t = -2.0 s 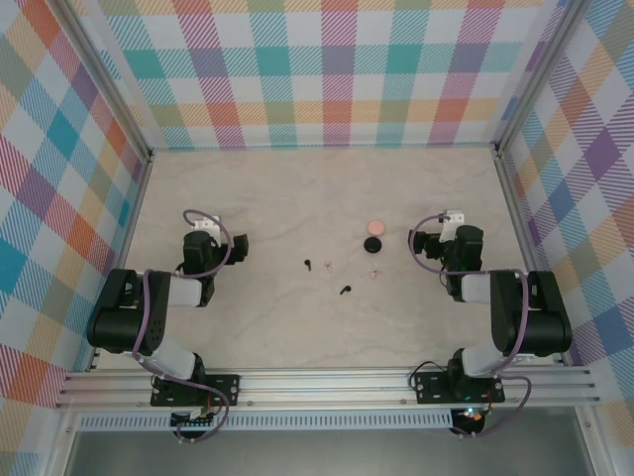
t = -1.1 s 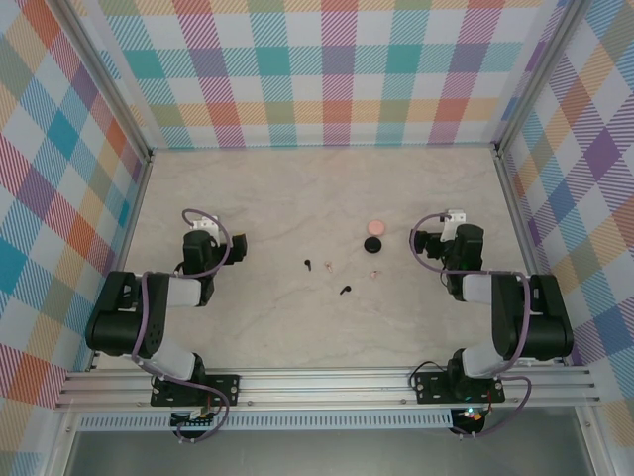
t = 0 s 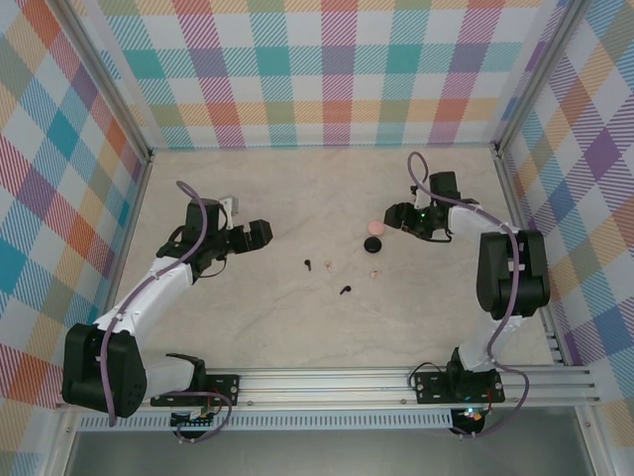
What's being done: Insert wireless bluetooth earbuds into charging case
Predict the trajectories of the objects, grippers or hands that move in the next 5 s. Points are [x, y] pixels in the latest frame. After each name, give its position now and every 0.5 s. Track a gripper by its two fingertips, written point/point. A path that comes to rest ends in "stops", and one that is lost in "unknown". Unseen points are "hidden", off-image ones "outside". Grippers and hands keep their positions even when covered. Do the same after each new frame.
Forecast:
pink round charging case: [375, 228] [375, 228] [369, 228] [360, 229] [351, 229] [350, 229] [350, 229] [350, 229] [350, 229] [348, 225] [344, 211]
robot's left gripper: [237, 235]/[267, 231] [247, 242]/[276, 238] [292, 221]/[309, 219] [318, 218]/[331, 215] [330, 226]/[342, 223] [338, 227]/[349, 224] [342, 226]/[352, 222] stops
robot's right gripper: [389, 220]/[405, 226] [380, 221]/[390, 226] [374, 223]/[382, 227] [363, 223]/[371, 226] [357, 222]/[363, 225] [356, 223]/[362, 226] [356, 224]/[361, 226] [356, 224]/[360, 226] [356, 224]/[360, 226] [356, 224]/[360, 226] [367, 219]/[375, 223]

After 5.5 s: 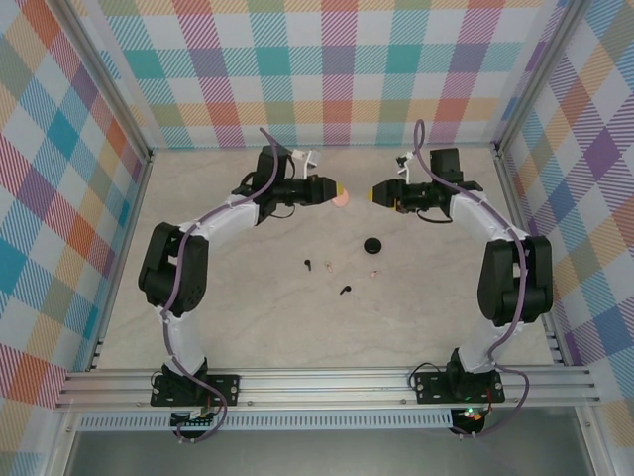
robot's left gripper: [337, 189]/[341, 189] [340, 186]/[343, 186] [345, 186]/[347, 187] [346, 187]/[348, 187] [349, 185]/[351, 186] [345, 186]/[351, 188] [340, 194]/[346, 198] [341, 196]/[346, 199] [347, 195]/[350, 198] stops
robot's right gripper: [368, 196]/[377, 199] [355, 193]/[361, 193] [348, 193]/[352, 193] stops

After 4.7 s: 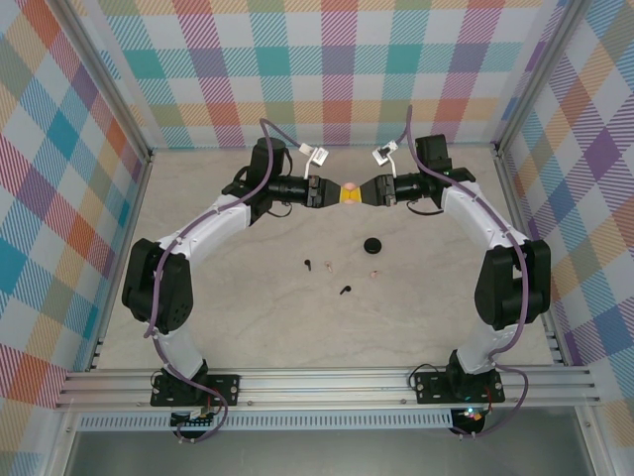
pink round charging case: [350, 192] [349, 192] [349, 192] [349, 191] [347, 190] [346, 195] [344, 200] [343, 205] stops
robot's left gripper: [347, 194]/[350, 195] [345, 193]/[348, 194] [346, 193]/[350, 194] [347, 192]/[349, 192] [343, 188]/[345, 190] [342, 191]/[343, 196] [342, 202]/[342, 208] [342, 207]/[342, 212] stops
robot's right gripper: [350, 196]/[353, 194] [351, 195]/[353, 194] [351, 195]/[353, 194] [353, 194]/[355, 193] [355, 192]/[360, 189] [361, 203]/[368, 193] [358, 203]/[363, 191] [350, 208]/[354, 198] [346, 209]/[349, 200] stops

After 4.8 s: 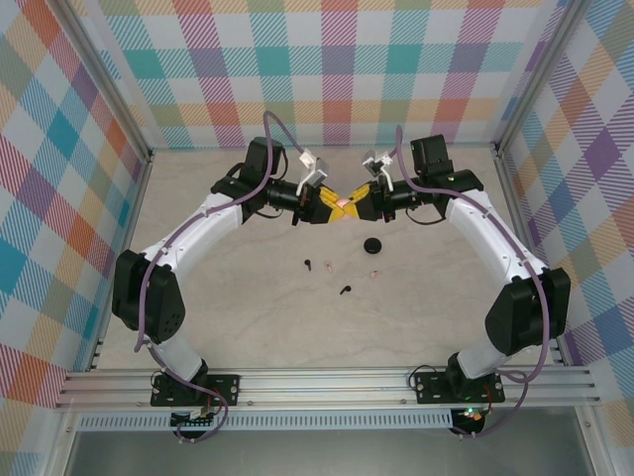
robot's right gripper: [346, 208]/[347, 203] [346, 204]/[348, 199] [346, 202]/[348, 198] [347, 201]/[349, 196] [349, 200]/[350, 195] [349, 200]/[353, 192] [352, 198]/[358, 189] [352, 198]/[360, 188] stops

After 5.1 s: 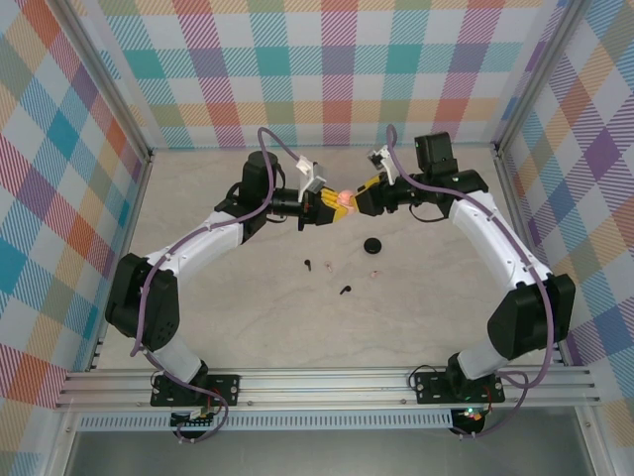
pink round charging case: [346, 201] [344, 206] [343, 203] [346, 203] [346, 209] [347, 215] [347, 218] [347, 218] [348, 216] stops
robot's left gripper: [346, 204]/[347, 209] [345, 210]/[345, 215] [345, 206]/[346, 211] [345, 204]/[346, 209] [345, 209]/[346, 213] [348, 217]/[348, 222] [349, 219]/[349, 224] [349, 219]/[349, 227] [350, 217]/[350, 226] [352, 218]/[351, 222] [352, 216]/[352, 220]
robot's right gripper: [352, 200]/[360, 190] [351, 204]/[356, 199] [350, 202]/[359, 194] [359, 198]/[372, 187] [361, 210]/[374, 199] [350, 214]/[360, 203] [350, 216]/[356, 207] [350, 214]/[352, 210] [351, 211]/[353, 207] [352, 207]/[355, 204] [353, 208]/[361, 198]

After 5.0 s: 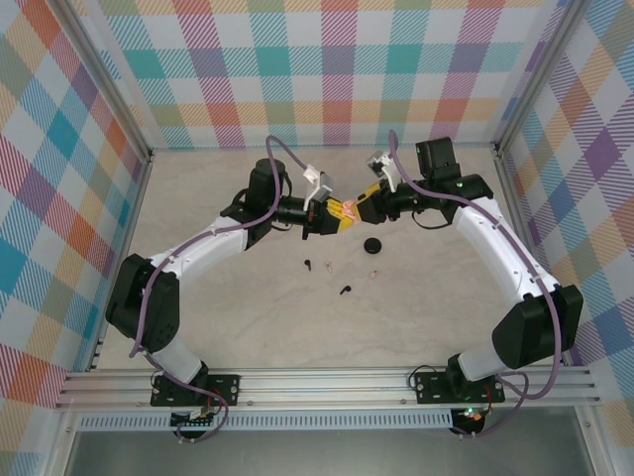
pink round charging case: [349, 212] [349, 212] [337, 224] [335, 227] [332, 230] stops
robot's left gripper: [352, 216]/[352, 220] [349, 216]/[349, 220] [337, 228]/[338, 231] [332, 233]/[333, 237] stops
robot's right gripper: [353, 208]/[361, 198] [362, 204]/[375, 192] [380, 240]/[398, 237] [382, 266]/[387, 266] [379, 263]/[382, 263] [379, 269]/[383, 269] [380, 272]/[386, 272] [370, 266]/[384, 268] [368, 268]/[381, 270] stops

